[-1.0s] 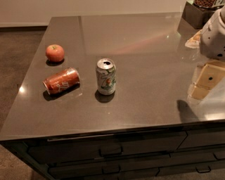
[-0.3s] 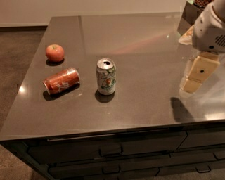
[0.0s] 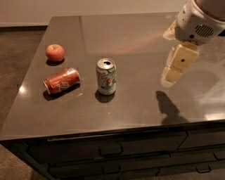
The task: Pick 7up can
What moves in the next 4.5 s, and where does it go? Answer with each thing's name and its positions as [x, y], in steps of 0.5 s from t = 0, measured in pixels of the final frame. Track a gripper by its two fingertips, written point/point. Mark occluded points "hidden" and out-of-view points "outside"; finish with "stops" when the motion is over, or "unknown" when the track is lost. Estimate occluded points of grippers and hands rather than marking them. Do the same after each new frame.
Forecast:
white and green 7up can: [106, 77] [106, 77] [106, 77] [106, 77] [106, 77] [106, 77] [106, 77] [107, 67] [107, 51] [105, 42]
robot gripper: [166, 85]/[165, 37] [143, 78]/[144, 36] [126, 79]/[129, 41] [116, 84]/[120, 47] [106, 86]/[109, 49] [103, 86]/[105, 54] [102, 82]/[103, 64] [102, 72]/[104, 54] [102, 55]/[103, 37] [100, 45]/[102, 27]

